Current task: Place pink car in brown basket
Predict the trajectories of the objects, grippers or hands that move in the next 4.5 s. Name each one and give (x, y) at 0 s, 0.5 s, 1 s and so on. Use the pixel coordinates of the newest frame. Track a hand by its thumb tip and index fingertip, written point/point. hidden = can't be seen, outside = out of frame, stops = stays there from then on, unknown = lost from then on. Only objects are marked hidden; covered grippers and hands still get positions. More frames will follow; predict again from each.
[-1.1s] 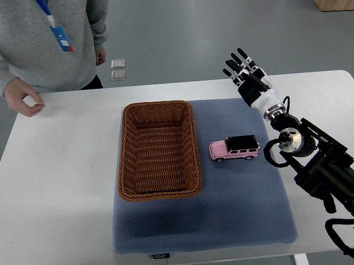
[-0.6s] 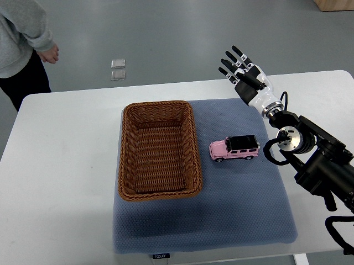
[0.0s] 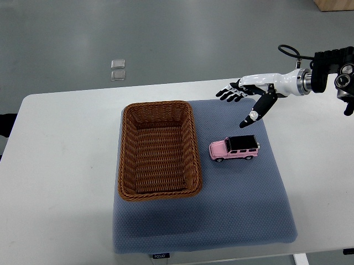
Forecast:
pink toy car: (235, 148) (234, 148) (234, 148) (233, 150) (232, 97) (165, 118) (155, 142) (154, 148) (155, 151) (157, 153)
five-fingered robot hand: (241, 126)/(217, 96) (242, 140)/(221, 113) (242, 153)/(224, 131) (241, 158)/(227, 139) (244, 104)/(228, 83) (176, 124)/(160, 103) (166, 142)/(147, 125) (187, 127)/(172, 109) (216, 105)/(206, 83) (245, 83)/(240, 57)

